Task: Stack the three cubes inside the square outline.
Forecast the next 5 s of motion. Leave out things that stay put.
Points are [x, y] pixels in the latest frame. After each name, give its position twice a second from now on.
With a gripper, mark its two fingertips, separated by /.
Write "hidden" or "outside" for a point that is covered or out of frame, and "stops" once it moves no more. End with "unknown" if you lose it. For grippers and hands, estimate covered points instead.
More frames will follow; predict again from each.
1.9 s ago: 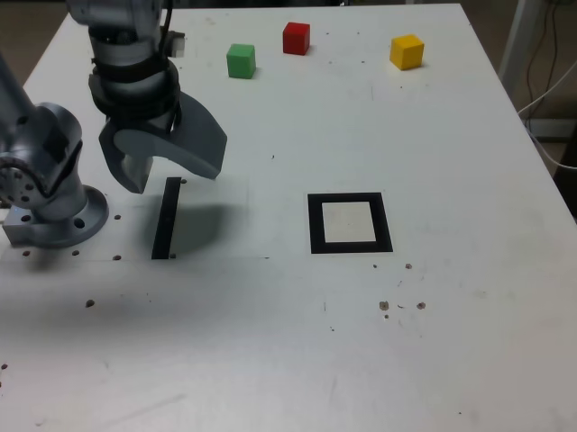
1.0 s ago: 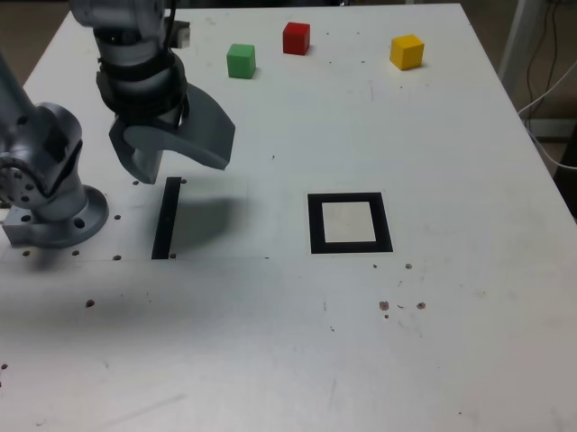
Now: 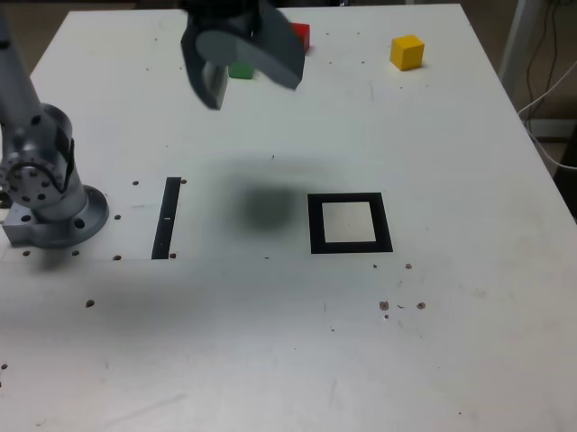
red cube: [296, 39] [296, 39] [296, 39] [296, 39] [296, 39] [296, 39] [296, 39] [295, 39] [294, 40] [298, 25] [305, 37]
gripper: [303, 100]/[224, 92] [310, 36]/[236, 28] [316, 5]/outside outside [320, 15]/[264, 8] [322, 36]/[270, 28] [325, 50]/[280, 41] [324, 51]/[286, 43] [307, 54]/[287, 49] [305, 44]/[294, 42] [318, 34]/[306, 31]

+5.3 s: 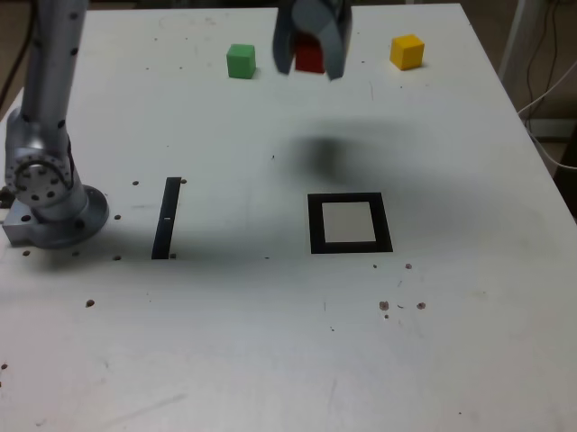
red cube: [309, 53] [338, 132] [344, 175] [343, 190] [344, 204] [343, 210] stops
gripper: [313, 70]/[299, 66] [346, 172]/[329, 170] [339, 198]/[323, 198] [346, 213]/[329, 213] [386, 222]/[327, 221] [398, 209]/[318, 207] [394, 147]/[314, 144] [423, 47]/[348, 48] outside/[361, 10] outside/[387, 2] [444, 4]/[389, 22]

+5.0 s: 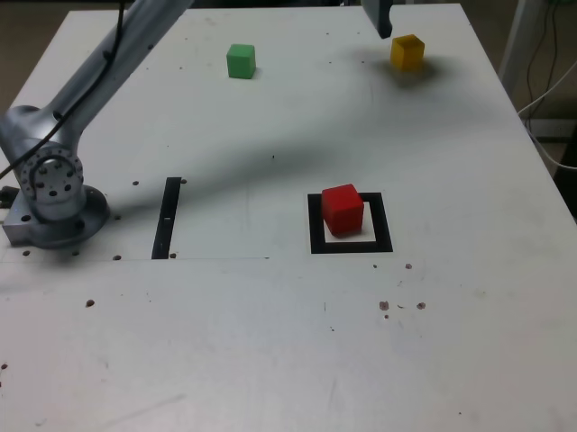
yellow cube: [407, 52] [407, 52] [408, 53] [408, 53] [408, 54] [408, 56] [405, 52] [401, 47] [397, 41] [374, 82] [351, 123]
gripper: [444, 4]/[389, 22] [439, 24]/[388, 40] [443, 36]/[394, 53] [441, 38]/[398, 54] [438, 47]/[400, 60] [435, 52]/[402, 64] [425, 55]/[411, 61] [419, 50]/[408, 55] [408, 47]/[395, 50] [379, 118]/[362, 119] [361, 133]/[341, 136]

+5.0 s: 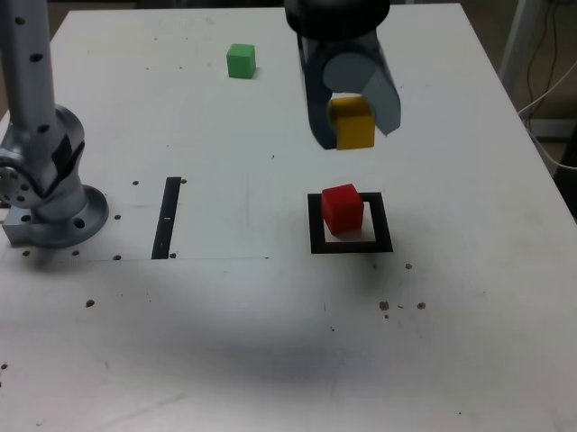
yellow cube: [351, 123] [345, 159] [343, 182] [345, 181] [347, 176] [349, 179] stops
gripper: [361, 133]/[341, 136] [355, 176]/[336, 178] [348, 188]/[328, 191] [363, 186]/[335, 190] [372, 180]/[334, 187] [401, 177]/[334, 189] [399, 154]/[319, 167] [360, 54]/[282, 68] [298, 28]/[230, 29] [271, 38]/[211, 28] [261, 63]/[216, 53]

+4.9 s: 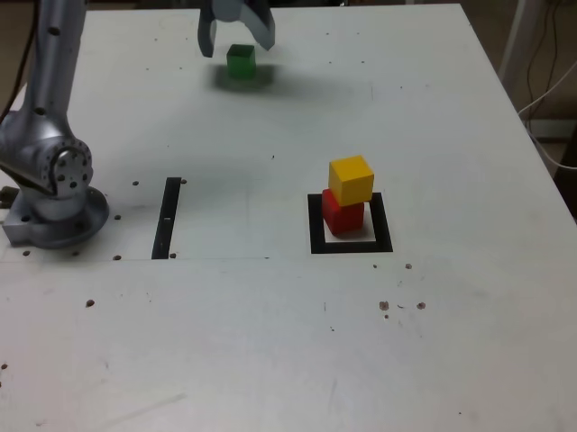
green cube: [241, 61] [241, 61] [239, 60] [252, 35] [284, 52] [313, 105] [328, 132] [334, 132] [340, 139] [345, 143] [348, 145]
gripper: [265, 60]/[215, 48] [244, 64]/[226, 61] [240, 70]/[229, 68] [259, 42]/[247, 40] [285, 67]/[269, 66] [317, 126]/[298, 127] [334, 142]/[316, 142] [330, 147]/[313, 146] [339, 155]/[322, 154] [348, 161]/[326, 160] [350, 158]/[328, 157]

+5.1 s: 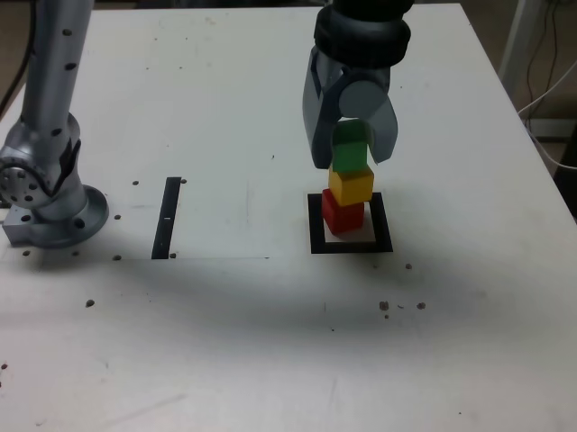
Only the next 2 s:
gripper: [352, 159]/[330, 158] [406, 157]/[326, 155] [405, 156]/[320, 154] [362, 124]/[267, 120] [266, 137]/[178, 132]

